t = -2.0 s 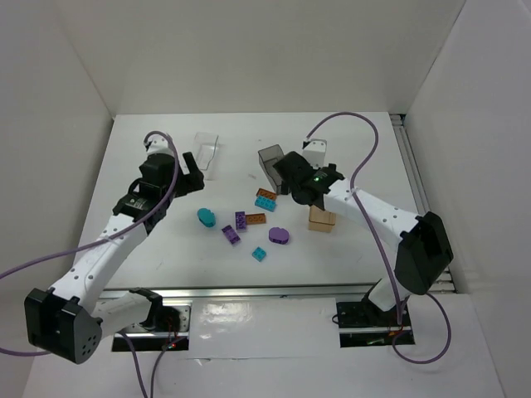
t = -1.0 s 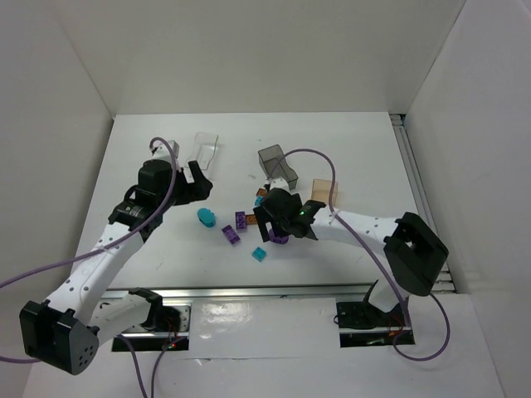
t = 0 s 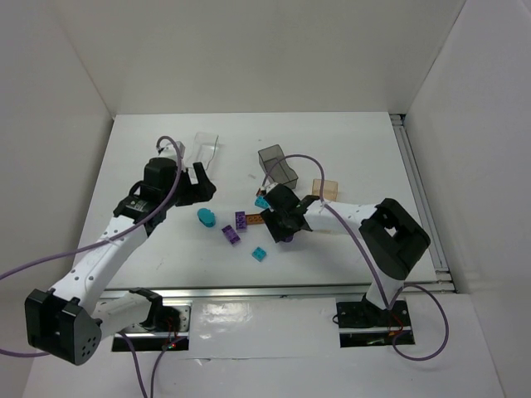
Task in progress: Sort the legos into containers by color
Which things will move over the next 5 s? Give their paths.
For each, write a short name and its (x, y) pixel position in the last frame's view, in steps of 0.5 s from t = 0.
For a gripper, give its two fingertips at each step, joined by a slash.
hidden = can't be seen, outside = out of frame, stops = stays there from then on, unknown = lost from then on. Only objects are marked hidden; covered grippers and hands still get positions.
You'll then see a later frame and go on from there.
purple rounded lego: (283, 235) (280, 216) hidden (272, 166) stops
purple rectangular lego brick: (241, 221) (241, 221) (241, 221) (241, 221) (241, 221) (241, 221) (241, 221) hidden (245, 211) (244, 215) (242, 218)
robot's left gripper: (187, 191)/(212, 188) (180, 191)/(206, 186) (178, 188)/(204, 181) (177, 191)/(203, 184) (173, 192)/(199, 184) stops
robot's right gripper: (275, 237)/(289, 229) (272, 216)/(287, 209) (272, 160)/(287, 158) (264, 165)/(286, 160) (231, 213)/(253, 206) (231, 220)/(246, 215) (235, 219)/(243, 216) (250, 196)/(259, 194) (247, 201)/(256, 199) (239, 216)/(250, 212) (234, 218)/(247, 213)

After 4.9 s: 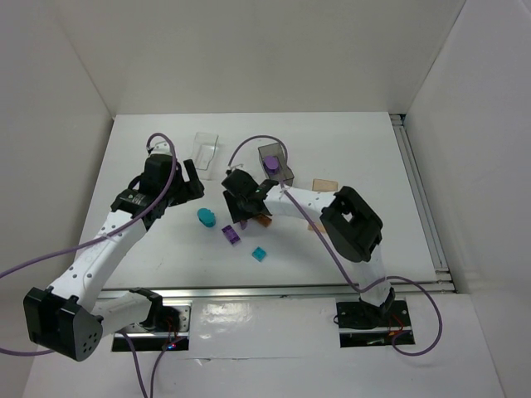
purple rectangular lego brick: (242, 219) (241, 216) hidden hidden (270, 158) (270, 158) (270, 158) hidden hidden (273, 158) (273, 158)
purple stepped lego brick: (231, 235) (231, 235) (231, 235) (231, 235) (231, 235) hidden hidden hidden hidden (280, 179) (280, 179)
robot's left gripper: (174, 194)/(200, 187) (174, 194)/(200, 187) (181, 196)/(206, 189) (184, 203)/(209, 195) (177, 200)/(203, 190) (174, 201)/(200, 191) (170, 201)/(196, 190) (169, 201)/(195, 190) (167, 201)/(194, 191) (167, 201)/(194, 191) (182, 219)/(208, 209)
robot's right gripper: (236, 218)/(249, 213) (239, 213)/(245, 211) (275, 161)/(282, 160) (270, 157)/(284, 156) (228, 217)/(249, 205) (227, 245)/(242, 233) (243, 215)/(252, 210) (267, 170)/(282, 169) (259, 196)/(279, 191) (256, 225)/(274, 217) (259, 218)/(266, 214)

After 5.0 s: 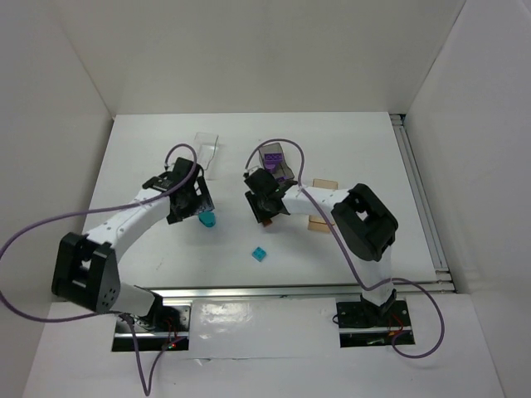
orange lego brick: (264, 218) hidden (326, 201) (321, 208) hidden (321, 209) (321, 209) hidden hidden (321, 209) hidden
teal rounded lego: (207, 217) (207, 216) (207, 209) hidden (201, 151) stops
small teal square lego: (259, 254) (259, 254) (259, 254) (259, 254) (259, 254) (259, 254) hidden hidden hidden (202, 163) hidden
robot's left gripper: (182, 219)/(208, 209) (195, 229)/(214, 222) (202, 220)/(212, 216) (201, 160)/(211, 157) (194, 156)/(214, 150) (193, 149)/(215, 141) (185, 147)/(208, 139) (159, 161)/(182, 149) (148, 170)/(168, 154) (147, 172)/(168, 154) (208, 197)/(229, 189)
robot's right gripper: (259, 218)/(266, 214) (283, 190)/(292, 188) (323, 193)/(332, 194) (311, 196)/(334, 197) (276, 215)/(301, 209) (251, 256)/(272, 242) (250, 255)/(257, 250) (212, 193)/(220, 188) (201, 157)/(209, 154) (197, 161)/(216, 154) (266, 168)/(290, 164)

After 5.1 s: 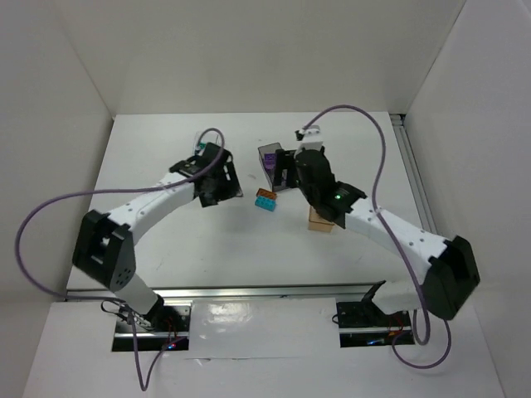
teal rectangular lego brick: (265, 203) (265, 203) (263, 205) (255, 204) (246, 200) (241, 201) (232, 204) (209, 190) (201, 185) (198, 182) (196, 178)
dark gray translucent container: (275, 167) (275, 167) (275, 167) (275, 167) (275, 167) (275, 167) (275, 167) (276, 168) (277, 169) (278, 172) (282, 176)
robot's left gripper: (218, 202)/(239, 195) (257, 200)/(280, 195) (252, 208)/(273, 203) (239, 211)/(260, 206) (232, 206)/(255, 200) (234, 201)/(250, 195) (230, 202)/(237, 200) (200, 188)/(208, 184) (195, 184)/(203, 180) (192, 175)/(200, 171) (189, 174)/(197, 170)
robot's right gripper: (275, 167)/(300, 165) (310, 170)/(337, 172) (315, 175)/(341, 178) (314, 181)/(340, 183) (311, 184)/(336, 186) (295, 200)/(311, 197) (274, 204)/(276, 203) (263, 181)/(263, 181) (260, 177)/(278, 175) (255, 187)/(275, 183) (254, 173)/(278, 168)

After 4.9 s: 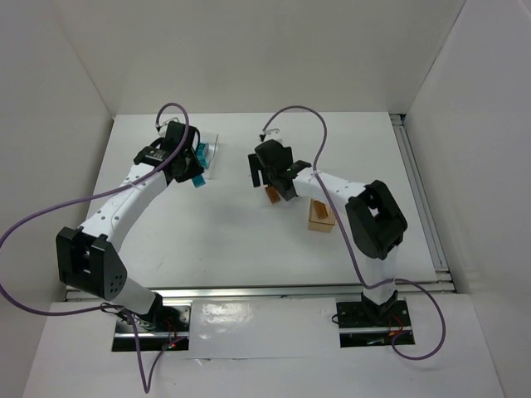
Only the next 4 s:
orange lego brick: (272, 193) hidden hidden (273, 194) hidden hidden hidden (329, 206) (329, 206)
teal rectangular lego brick: (197, 178) (195, 179) (197, 181) (198, 163) stops
robot's left gripper: (190, 174)/(198, 170) (189, 175)/(198, 172) (191, 176)/(199, 173) (190, 160)/(198, 157) (194, 157)/(207, 153) (185, 150)/(210, 142) (193, 165)/(219, 159) (195, 161)/(221, 155) (188, 159)/(215, 152)
robot's right gripper: (259, 178)/(282, 173) (253, 194)/(275, 188) (262, 200)/(284, 195) (268, 193)/(277, 192) (275, 190)/(284, 188) (311, 208)/(321, 209) (317, 199)/(339, 202) (351, 175)/(378, 188) (372, 179)/(398, 196)

